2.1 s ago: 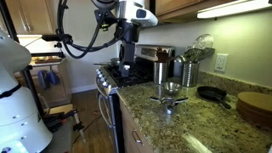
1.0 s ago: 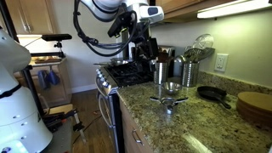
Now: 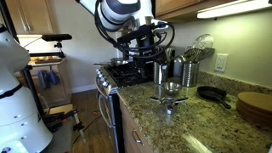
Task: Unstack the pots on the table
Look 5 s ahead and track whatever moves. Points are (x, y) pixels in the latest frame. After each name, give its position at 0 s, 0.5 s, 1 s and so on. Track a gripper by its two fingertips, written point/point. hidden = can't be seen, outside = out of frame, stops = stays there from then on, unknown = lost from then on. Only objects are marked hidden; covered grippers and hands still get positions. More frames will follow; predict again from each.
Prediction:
gripper: (164, 75)/(145, 78) (167, 80)/(148, 82) (171, 93)/(152, 94) (176, 102)/(157, 102) (178, 111)/(161, 111) (174, 115)/(166, 115) (171, 116)/(169, 116) (171, 116)/(170, 116) (173, 114)/(171, 114) stops

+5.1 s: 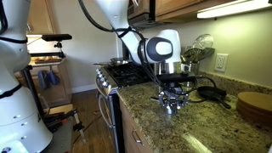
large steel measuring cup: (167, 105) (169, 105) (169, 106) (169, 106) (169, 106) (172, 105) (174, 105) (177, 107) (176, 107) (175, 105) (176, 104)
medium steel measuring cup: (173, 104) (175, 103) (175, 104) (175, 104) (175, 104) (178, 105) (179, 104) (183, 105) (182, 106) (182, 104) (183, 104)
small steel measuring cup: (173, 102) (175, 102) (175, 103) (175, 103) (175, 103) (178, 103) (179, 103) (183, 104) stops
gripper: (176, 114)/(174, 114) (178, 111)/(176, 111) (181, 110)/(173, 110) (185, 108)/(167, 108) (183, 110)/(169, 110) (178, 111)/(172, 111) (180, 108)/(174, 109) (183, 102)/(177, 102) (180, 102)/(177, 103) (177, 103)/(174, 103) (179, 99)/(177, 99)

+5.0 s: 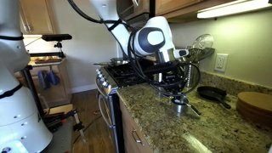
medium steel measuring cup: (183, 104) (183, 103) (185, 102) (186, 102) (188, 102) (189, 105) (192, 109) (193, 113) (189, 116) (184, 115) (181, 114)
small steel measuring cup: (184, 103) (184, 102) (185, 102) (187, 102) (189, 102) (191, 105) (193, 109) (195, 112) (190, 115) (185, 114) (182, 113)
gripper: (179, 99)/(177, 99) (180, 97)/(177, 97) (181, 95)/(179, 95) (184, 95)/(181, 95) (184, 98)/(181, 98) (184, 100)/(181, 101) (186, 105)/(183, 105) (186, 107)/(184, 108) (179, 110)/(177, 110) (171, 109)/(169, 110) (170, 108)/(165, 109)

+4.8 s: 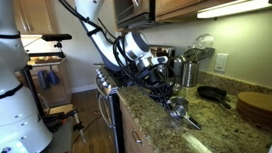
medium steel measuring cup: (181, 114) (176, 114) (165, 114) (165, 114) (165, 114) (165, 114) (165, 114) (165, 114) (164, 114) stops
small steel measuring cup: (182, 113) (179, 113) (171, 112) stops
gripper: (170, 109)/(168, 109) (171, 107)/(162, 110) (173, 104)/(158, 108) (171, 104)/(159, 103) (179, 101)/(171, 97) (179, 103)/(177, 96) (178, 113)/(180, 104) (181, 118)/(184, 110) (182, 120)/(185, 111) (184, 121)/(186, 117) (185, 121)/(186, 118)

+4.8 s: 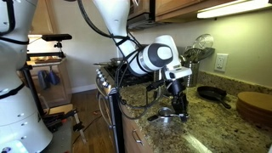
small steel measuring cup: (170, 114) (172, 114) (173, 113) (171, 106) (168, 100) (164, 95) (158, 95) (153, 96) (151, 99) (151, 100) (150, 102)
gripper: (185, 121)/(186, 118) (187, 122)/(188, 119) (191, 120)/(192, 117) (190, 112)/(192, 109) (184, 102)/(185, 100) (178, 96)/(177, 94) (170, 96)/(170, 94) (165, 98)/(164, 97) (163, 101)/(163, 99) (162, 102)/(162, 101) (163, 105)/(163, 103)

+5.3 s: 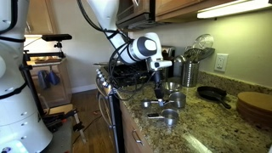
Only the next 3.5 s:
small steel measuring cup: (150, 103) (147, 104) (147, 104) (147, 104) (147, 105) (147, 106) (147, 108) (147, 108)
gripper: (162, 106)/(163, 104) (160, 107)/(160, 105) stops

